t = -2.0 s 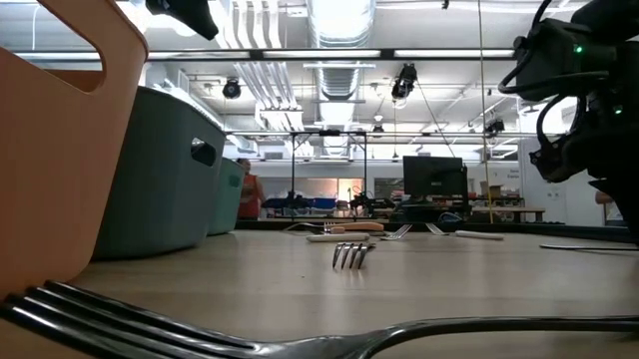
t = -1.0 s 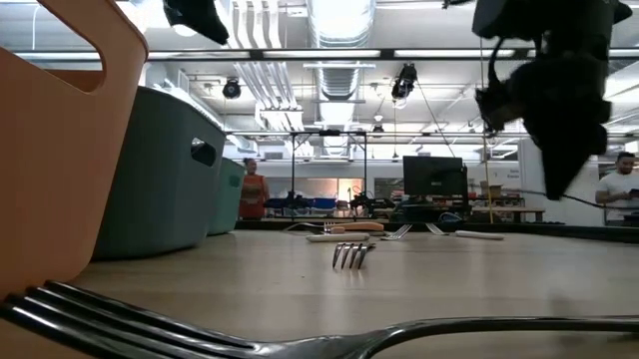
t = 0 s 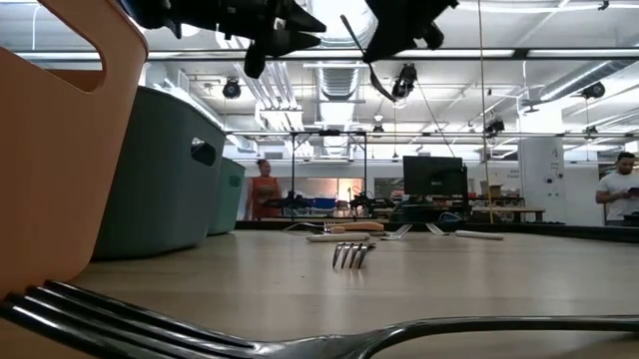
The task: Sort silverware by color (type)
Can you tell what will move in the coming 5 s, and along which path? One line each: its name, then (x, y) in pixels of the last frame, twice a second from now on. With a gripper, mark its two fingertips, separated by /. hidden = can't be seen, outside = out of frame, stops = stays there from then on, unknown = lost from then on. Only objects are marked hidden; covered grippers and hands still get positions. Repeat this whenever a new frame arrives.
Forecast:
silver metal fork: (368, 62) (355, 62) (352, 60) (348, 61) (345, 65) hidden hidden hidden hidden hidden hidden
robot's left gripper: (322, 41)/(326, 31) (337, 49)/(343, 40) (338, 36)/(343, 29) (340, 32)/(340, 32) (301, 33)/(301, 33) (149, 38)/(149, 38) (98, 102)/(98, 102) (87, 119)/(86, 118) (105, 60)/(99, 49) outside outside
robot's right gripper: (364, 62)/(364, 62) (350, 63)/(351, 63) (349, 60)/(349, 61) (348, 55)/(349, 55) (378, 46)/(386, 50) (429, 75)/(435, 82) (454, 130)/(456, 133) (460, 157)/(460, 159) (374, 150)/(389, 159) (342, 211)/(369, 221) (333, 234)/(362, 245)

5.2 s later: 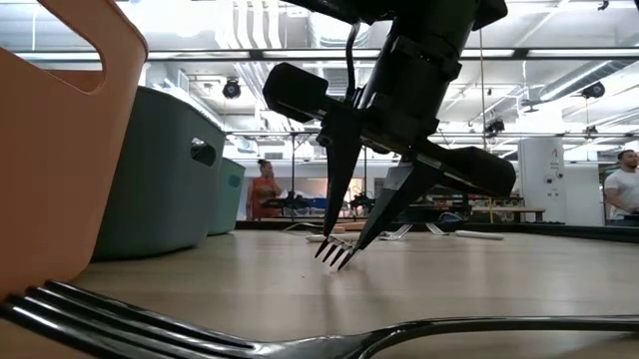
silver metal fork: (340, 250) (363, 253) (364, 253) (364, 253) (360, 251) (359, 249) (334, 70) hidden hidden hidden hidden
robot's right gripper: (333, 232)/(362, 243) (348, 209)/(377, 218) (362, 213)/(390, 221) (357, 222)/(385, 231) (328, 246)/(357, 257) (348, 251)/(350, 252) (319, 64)/(320, 65) outside outside outside outside

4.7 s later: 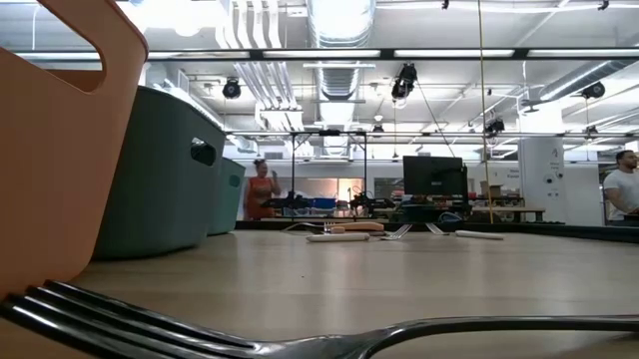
robot's left gripper: outside outside outside (175, 14)/(175, 13) (74, 94)/(74, 94) (56, 104)/(48, 97) outside outside outside outside outside
robot's right gripper: outside outside outside outside/(352, 8) (424, 57)/(432, 73) (500, 40)/(502, 65) outside outside outside outside outside

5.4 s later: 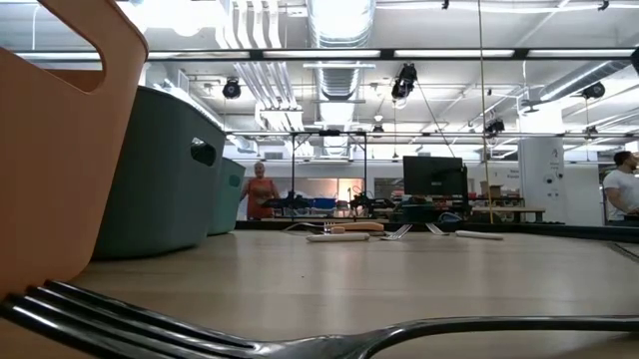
white-handled fork: (631, 254) (633, 251) (635, 248) hidden hidden hidden hidden hidden hidden (604, 231) (564, 248)
robot's right gripper: outside outside outside outside outside outside outside outside outside outside (550, 114)/(550, 114)

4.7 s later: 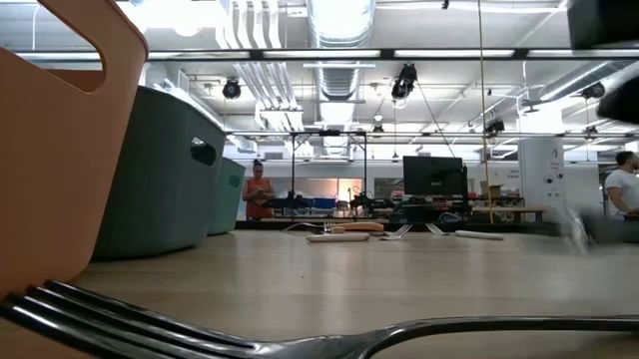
white-handled fork: (604, 231) (537, 259) (537, 259) (534, 258) (531, 257) (522, 257) (506, 257) (489, 257) (476, 259) stops
robot's right gripper: outside (536, 101)/(536, 101) outside outside outside/(636, 252) outside (637, 308)/(636, 308) outside outside outside (608, 253)/(607, 254)

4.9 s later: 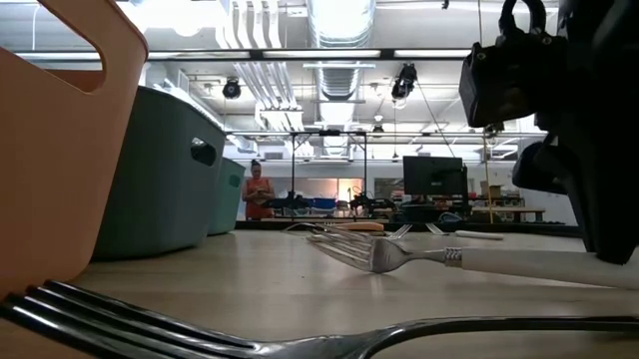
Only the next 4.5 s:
white-handled fork: (483, 260) (474, 257) (465, 254) (455, 250) (456, 251) (457, 251) (423, 229) (420, 248) (420, 256) (419, 257)
robot's right gripper: (611, 254)/(609, 254) (578, 234)/(577, 234) (586, 243)/(579, 244) (542, 237)/(537, 239) (538, 241)/(532, 241) (555, 318)/(550, 314) (510, 226)/(510, 227) (508, 269)/(508, 269) (500, 257)/(497, 262) (484, 223)/(483, 234)

